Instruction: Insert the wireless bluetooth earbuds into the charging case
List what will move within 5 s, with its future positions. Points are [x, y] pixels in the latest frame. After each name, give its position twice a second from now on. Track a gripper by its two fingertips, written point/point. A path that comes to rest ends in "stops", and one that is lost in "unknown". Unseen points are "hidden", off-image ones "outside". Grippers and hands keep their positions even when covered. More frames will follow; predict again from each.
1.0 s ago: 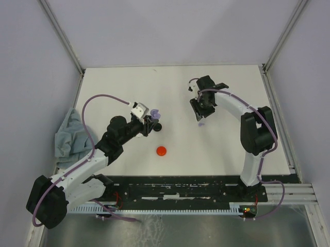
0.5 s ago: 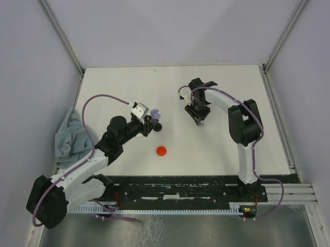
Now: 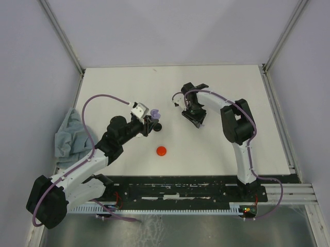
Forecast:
purple charging case: [155, 115] [155, 115] [156, 115] [158, 114] [160, 115] [164, 116] [164, 114] stops
purple earbud: [201, 125] [201, 125] [201, 125] [199, 117] hidden hidden [165, 113] stops
robot's left gripper: [155, 117]/[158, 120] [155, 117]/[158, 120] [156, 118]/[158, 120] [158, 117]/[161, 120] [161, 116]/[163, 119] [165, 117]/[167, 121] [166, 115]/[168, 119] stops
robot's right gripper: [198, 127]/[201, 123] [199, 127]/[202, 124] [199, 126]/[201, 125] [195, 116]/[197, 115] [184, 111]/[186, 110] [173, 107]/[175, 106] [165, 110]/[166, 109] [165, 112]/[166, 111] [164, 113]/[165, 111] [163, 116]/[168, 110] [167, 114]/[174, 107]

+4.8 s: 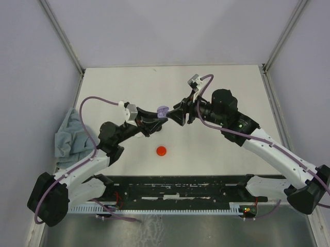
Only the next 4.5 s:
purple charging case: [163, 112] [163, 114] [166, 119] [169, 121] [172, 121] [165, 123] [151, 130] [147, 138] [147, 141] [146, 143]
purple earbud: [164, 114] [164, 115] [167, 120] hidden hidden hidden hidden hidden hidden hidden
robot's left gripper: [166, 114]/[167, 118] [166, 116]/[168, 120] [168, 121]/[169, 124] [171, 124]/[172, 128] [173, 122]/[174, 126] [171, 121]/[173, 123] [150, 135]/[153, 134] [148, 145]/[151, 144] [140, 148]/[151, 143] [120, 125]/[134, 119]
robot's right gripper: [167, 114]/[173, 107] [169, 113]/[177, 106] [172, 121]/[181, 110] [169, 129]/[174, 115] [170, 130]/[174, 117] [175, 125]/[181, 112] [187, 127]/[199, 118] [193, 126]/[206, 118] [200, 125]/[216, 120] [217, 123]/[237, 123]

